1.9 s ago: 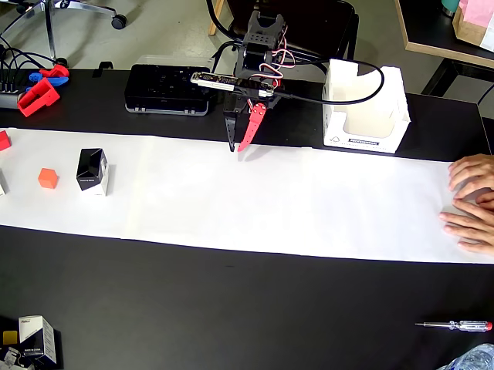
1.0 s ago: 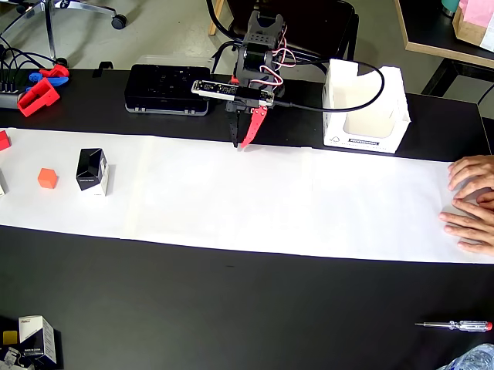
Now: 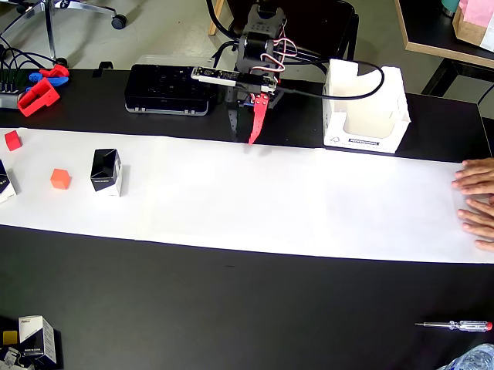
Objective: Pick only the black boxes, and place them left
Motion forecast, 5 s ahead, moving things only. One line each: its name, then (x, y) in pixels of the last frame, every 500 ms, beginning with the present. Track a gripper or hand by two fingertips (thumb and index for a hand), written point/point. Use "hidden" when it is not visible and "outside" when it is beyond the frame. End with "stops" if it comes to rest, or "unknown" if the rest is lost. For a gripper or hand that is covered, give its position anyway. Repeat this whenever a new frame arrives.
black and white box: (107, 173) (126, 174) (142, 175) (153, 176) (166, 178) (178, 179) (189, 180) (200, 181) (221, 196) (290, 190) (353, 116)
black and white box: (3, 180) (17, 180) (29, 181) (38, 182) (49, 183) (59, 183) (69, 184) (79, 185) (85, 186) (97, 187) (109, 188)
black and white box: hidden hidden hidden hidden (2, 161) (4, 161) (8, 162) (15, 162) (19, 163) (30, 163) (41, 164)
orange cube: (60, 179) (78, 180) (93, 181) (103, 182) (115, 183) (127, 184) (138, 185) (149, 187) (154, 186) (168, 187) (180, 188)
red cube: (13, 140) (28, 141) (41, 141) (49, 142) (60, 143) (70, 143) (79, 144) (88, 145) (94, 145) (106, 146) (117, 147)
yellow cube: hidden hidden hidden hidden hidden hidden hidden hidden (1, 199) (5, 199) (15, 200)
hand on the left: (492, 202)/(466, 201) (492, 204)/(476, 208) (492, 202)/(487, 210) (492, 204)/(489, 214) outside (492, 203)/(489, 214) outside outside (492, 183)/(479, 190) (492, 183)/(486, 193) (492, 184)/(484, 195)
hand on the right: (489, 200)/(461, 191) (492, 201)/(474, 195) (492, 203)/(485, 198) (492, 205)/(488, 199) (492, 205)/(488, 200) outside (492, 198)/(482, 192) (492, 200)/(486, 193) outside (492, 170)/(485, 161) (492, 179)/(480, 171)
gripper: (238, 142)/(248, 144) (235, 126)/(275, 132) (213, 116)/(260, 128) (171, 128)/(216, 143) (164, 145)/(221, 157) (163, 162)/(218, 170) (161, 178)/(215, 184) (187, 181)/(230, 180) (216, 196)/(236, 199) (286, 193)/(307, 196) (362, 133)/(384, 128)

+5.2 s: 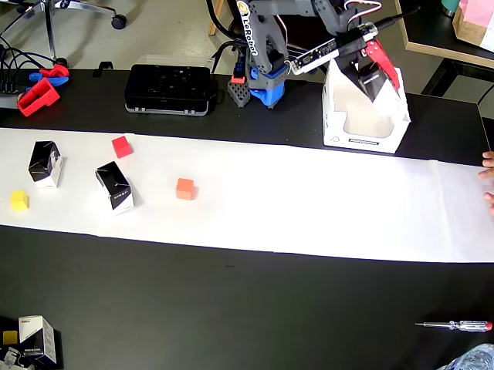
black and white box: (378, 87) (373, 69) (374, 82) (383, 102) (384, 108) stops
black and white box: (114, 188) (125, 189) (131, 190) (138, 191) (143, 191) (150, 192) (157, 193) (164, 193) (171, 193) (179, 194) (187, 192)
black and white box: (46, 164) (54, 165) (60, 165) (66, 166) (70, 166) (75, 167) (83, 168) (88, 168) (95, 169) (101, 169) (106, 169)
orange cube: (185, 189) (195, 190) (202, 191) (209, 191) (214, 192) (221, 193) (229, 193) (235, 194) (242, 194) (249, 194) (254, 195)
red cube: (121, 147) (131, 147) (137, 148) (144, 149) (149, 149) (154, 150) (161, 150) (167, 151) (174, 151) (179, 152) hidden
yellow cube: (19, 200) (27, 201) (33, 201) (39, 202) (43, 203) (48, 203) (56, 204) (61, 205) (67, 206) (74, 206) (78, 207)
hand on the right: (492, 183)/(479, 175) (492, 182)/(483, 175) (492, 170)/(476, 156) (492, 174)/(479, 164) (492, 174)/(484, 165) (492, 172)/(481, 159) (492, 175)/(481, 165) (492, 176)/(482, 166) (492, 172)/(484, 161) (492, 175)/(481, 166) (492, 175)/(484, 166)
operator's hand: outside outside (4, 24)/(23, 20) (7, 18)/(22, 1) outside outside outside outside outside outside outside
gripper: (375, 101)/(396, 93) (366, 72)/(386, 68) (366, 80)/(385, 81) (387, 67)/(427, 55) (392, 60)/(424, 33) (317, 91)/(364, 79) (221, 118)/(279, 127) (174, 137)/(227, 152) (163, 171)/(214, 177) (162, 196)/(211, 193) (170, 212)/(211, 207)

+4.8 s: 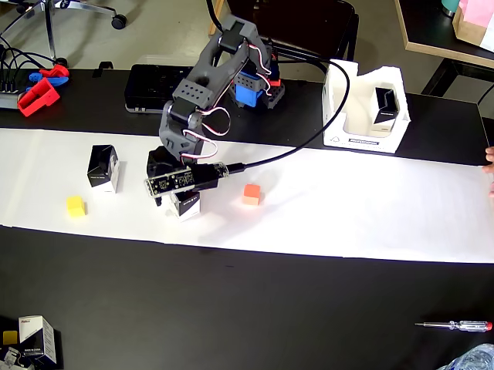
black and white box: (181, 194) (195, 190) (216, 134) (271, 106) (327, 78) (365, 67) (376, 83) (381, 89) stops
black and white box: (103, 169) (109, 169) (115, 170) (120, 170) (126, 170) (133, 171) (139, 171) (143, 172) (145, 172) (150, 172) (155, 173)
orange cube: (252, 195) (257, 195) (263, 195) (270, 196) (277, 196) (284, 197) (290, 197) (294, 198) (297, 198) (301, 198) (306, 199)
red cube: hidden hidden (194, 152) (199, 152) (206, 153) (212, 153) (218, 154) (222, 154) (225, 154) (229, 155) (234, 155)
yellow cube: (76, 207) (81, 207) (87, 207) (92, 208) (99, 209) (105, 209) (111, 209) (115, 210) (118, 210) (122, 210) (127, 211)
hand on the right: (492, 177)/(482, 169) (492, 172)/(486, 161) (492, 174)/(483, 164) (492, 179)/(487, 171) (492, 176)/(486, 167) (492, 174)/(486, 165) (492, 177)/(487, 167) (492, 169)/(486, 156) (492, 172)/(486, 162) stops
operator's hand: outside outside outside outside outside outside (10, 46)/(36, 42) (15, 52)/(44, 34) outside outside outside
gripper: (164, 206)/(212, 200) (185, 213)/(202, 212) (209, 149)/(226, 147) (262, 129)/(280, 129) (338, 99)/(356, 96) (362, 82)/(379, 82) (368, 99)/(383, 101) (374, 105)/(410, 104) (380, 83)/(417, 64) (329, 82)/(374, 64) (232, 116)/(289, 124)

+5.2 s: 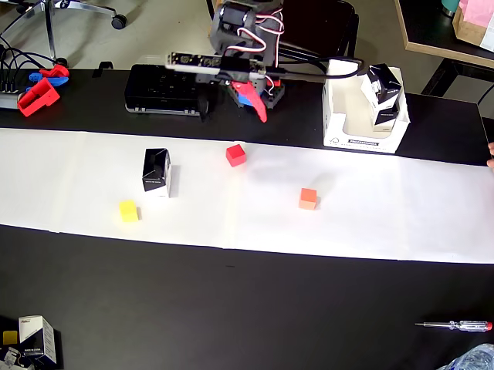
black and white box: (381, 86) (372, 90) (351, 115) stops
black and white box: (157, 173) (161, 173) (164, 173) (165, 174) (232, 156) (312, 126) (356, 95) (369, 83) (369, 85) (369, 88) (369, 89)
orange cube: (308, 199) (312, 199) (315, 200) (321, 200) (325, 201) (328, 201) (331, 201) (331, 201) (335, 201) (341, 202) (346, 202)
red cube: (235, 156) (239, 156) (243, 156) (249, 156) hidden (256, 157) (258, 157) (259, 157) (262, 158) (268, 158) (273, 159)
yellow cube: (129, 211) (133, 211) (136, 212) (142, 213) (146, 213) (149, 213) (152, 214) (152, 214) (156, 214) (162, 214) (168, 215)
hand on the right: (492, 173)/(487, 163) (492, 176)/(488, 167) (492, 172)/(489, 162) (492, 169)/(491, 158) outside outside outside (492, 178)/(486, 164) (492, 182)/(487, 170) (492, 189)/(488, 179) (492, 193)/(489, 185)
operator's hand: outside outside outside outside outside outside outside (2, 36)/(19, 31) (2, 29)/(20, 24) (2, 18)/(21, 12) (2, 12)/(22, 5)
gripper: (206, 127)/(261, 136) (160, 146)/(214, 156) (144, 173)/(194, 175) (152, 186)/(168, 186) (221, 165)/(239, 168) (306, 139)/(324, 139) (354, 108)/(371, 104) (364, 84)/(379, 81) (362, 90)/(377, 89) (359, 81)/(393, 80) (367, 77)/(405, 60)

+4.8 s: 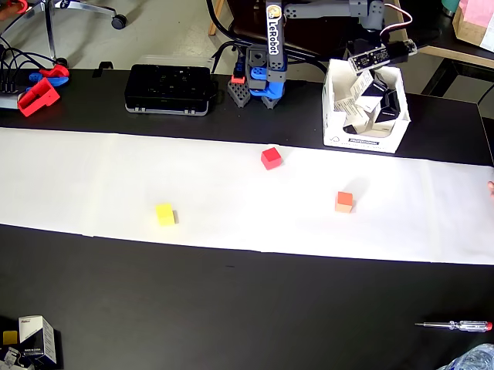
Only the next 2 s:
gripper: (362, 75)/(401, 66) (371, 84)/(410, 59) (325, 105)/(352, 95) (274, 70)/(283, 68) (257, 46)/(258, 46)

